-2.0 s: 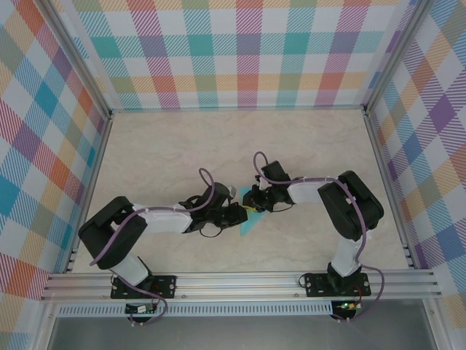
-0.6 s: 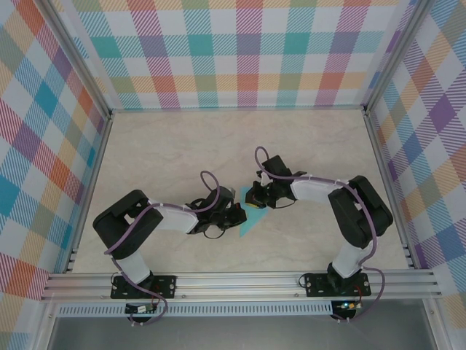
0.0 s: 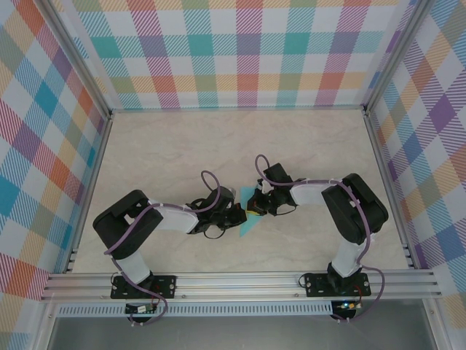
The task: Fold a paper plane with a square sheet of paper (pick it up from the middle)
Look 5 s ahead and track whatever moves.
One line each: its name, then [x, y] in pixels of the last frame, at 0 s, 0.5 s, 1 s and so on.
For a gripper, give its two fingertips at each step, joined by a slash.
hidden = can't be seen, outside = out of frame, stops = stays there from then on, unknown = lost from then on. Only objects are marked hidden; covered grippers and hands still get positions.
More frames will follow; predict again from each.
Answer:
robot's right gripper: [247, 211]/[247, 211] [251, 205]/[251, 205] [256, 196]/[257, 197] [259, 189]/[260, 190] [262, 177]/[263, 178] [250, 197]/[250, 197] [258, 187]/[259, 187] [261, 172]/[262, 173] [249, 199]/[250, 199] [248, 201]/[248, 201] [249, 204]/[249, 204]

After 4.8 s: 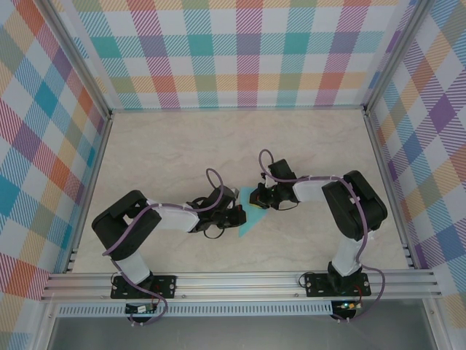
robot's left gripper: [244, 220]/[244, 220] [239, 224]/[240, 224] [249, 215]/[251, 215] [248, 219]/[249, 218] [239, 233]/[241, 233] [235, 243]/[237, 242] [230, 222]/[235, 221] [233, 216]/[242, 215] stops
robot's right gripper: [249, 203]/[250, 203] [249, 204]/[249, 204] [249, 204]/[249, 204] [249, 204]/[249, 204] [249, 204]/[249, 204] [249, 204]/[249, 204] [249, 201]/[252, 203] [257, 200]/[263, 203] [260, 210]/[267, 214] [259, 210]/[266, 214] [256, 208]/[263, 213]

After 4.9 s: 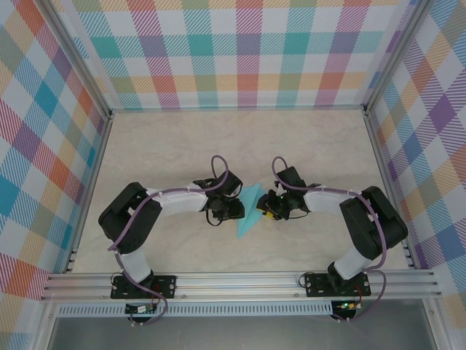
folded light blue paper: [250, 206] [248, 206] [246, 206] [246, 206] [246, 205] [251, 199] [255, 192] [260, 195] [246, 204] [241, 206] [241, 206]
robot's left gripper: [234, 216]/[241, 216] [234, 217]/[239, 216] [233, 216]/[237, 215] [233, 216]/[237, 215] [233, 216]/[237, 215] [233, 216]/[236, 215] [219, 211]/[227, 209] [186, 216]/[196, 211] [174, 220]/[185, 213] [188, 222]/[200, 215] [210, 215]/[222, 209]
robot's right gripper: [257, 209]/[263, 213] [251, 203]/[259, 209] [246, 207]/[253, 213] [244, 203]/[251, 209] [242, 202]/[248, 207] [240, 203]/[243, 205] [249, 194]/[250, 195] [266, 190]/[266, 190] [235, 206]/[244, 203] [237, 196]/[256, 198] [244, 207]/[246, 208]

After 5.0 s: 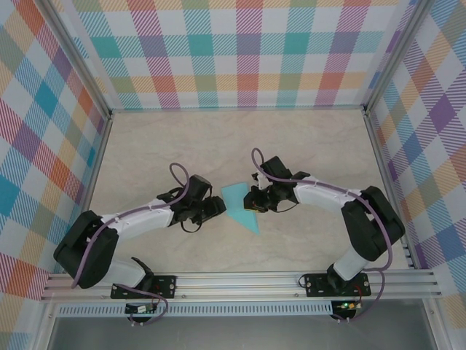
robot's left gripper: [210, 215]/[222, 209] [216, 213]/[227, 207] [219, 212]/[231, 206] [225, 212]/[235, 206] [230, 206]/[237, 200] [230, 204]/[236, 198] [236, 198]/[238, 197] [230, 196]/[230, 196] stops
robot's right gripper: [244, 207]/[246, 208] [249, 210]/[251, 211] [252, 213]/[253, 214] [252, 213]/[253, 214] [252, 213]/[253, 214] [252, 213]/[253, 214] [252, 213]/[253, 214] [255, 203]/[259, 205] [240, 226]/[250, 222] [236, 221]/[246, 215] [239, 220]/[246, 215]

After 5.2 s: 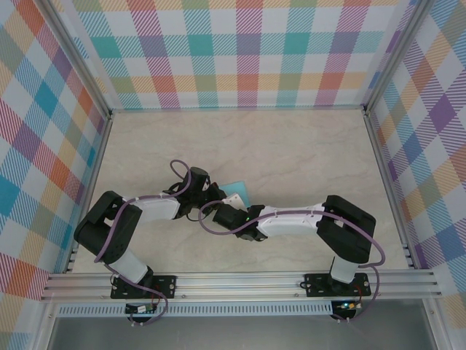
robot's left gripper: [227, 199]/[227, 199] [227, 199]/[227, 199] [222, 199]/[227, 195] [214, 202]/[226, 191] [214, 202]/[226, 190] [213, 203]/[225, 191] [212, 204]/[225, 193] [212, 205]/[224, 194] [215, 207]/[227, 196] [220, 211]/[231, 203] [227, 212]/[235, 206]

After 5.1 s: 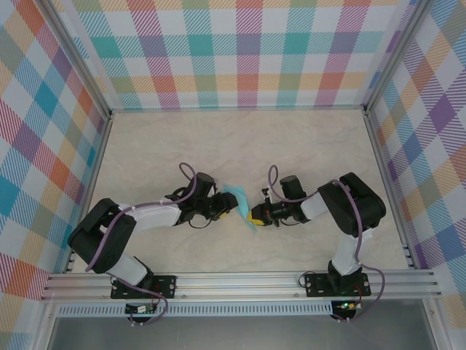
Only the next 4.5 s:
robot's left gripper: [229, 211]/[237, 205] [240, 203]/[247, 199] stops

